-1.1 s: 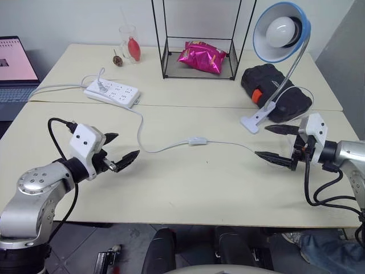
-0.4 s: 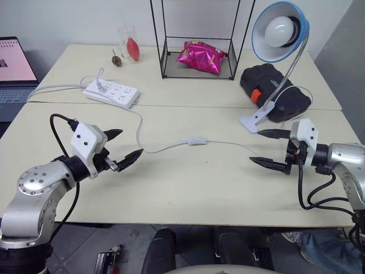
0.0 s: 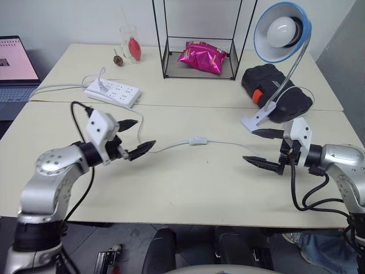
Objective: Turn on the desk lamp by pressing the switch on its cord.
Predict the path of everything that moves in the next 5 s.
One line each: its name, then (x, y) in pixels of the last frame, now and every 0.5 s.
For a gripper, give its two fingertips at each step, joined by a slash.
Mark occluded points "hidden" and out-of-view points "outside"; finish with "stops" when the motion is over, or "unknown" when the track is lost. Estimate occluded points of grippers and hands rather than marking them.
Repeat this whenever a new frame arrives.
white inline cord switch: (198, 141) (197, 141) (197, 141) (198, 141) (204, 138) (209, 134) (209, 133) (208, 134) (208, 134) (208, 133) (206, 135)
left gripper: (138, 121)/(156, 140) (175, 129)/(188, 143) (189, 135)/(199, 146) (192, 138)/(200, 148) (197, 135)/(205, 144) (203, 132)/(209, 140) (203, 132)/(209, 140) (202, 133)/(209, 140) (202, 133)/(209, 141) (202, 133)/(208, 141) (199, 135)/(205, 143)
right gripper: (252, 132)/(242, 157) (245, 138)/(233, 161) (244, 141)/(230, 163) (240, 140)/(227, 160) (225, 143)/(216, 152) (209, 146)/(206, 143) (207, 138)/(205, 132) (209, 135)/(206, 128) (206, 137)/(203, 132) (206, 138)/(203, 134) (211, 145)/(207, 145)

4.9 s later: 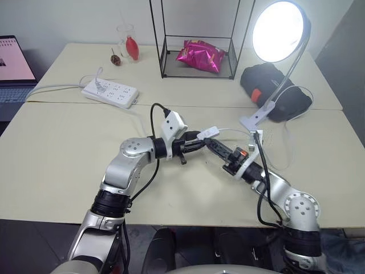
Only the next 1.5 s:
white inline cord switch: (208, 133) (196, 143) stops
left gripper: (201, 133)/(208, 141) (191, 142)/(196, 150) (192, 142)/(197, 154) (176, 120)/(189, 140)
right gripper: (207, 143)/(204, 138) (229, 150)/(216, 171) (245, 130)/(233, 155) (246, 128)/(236, 154)

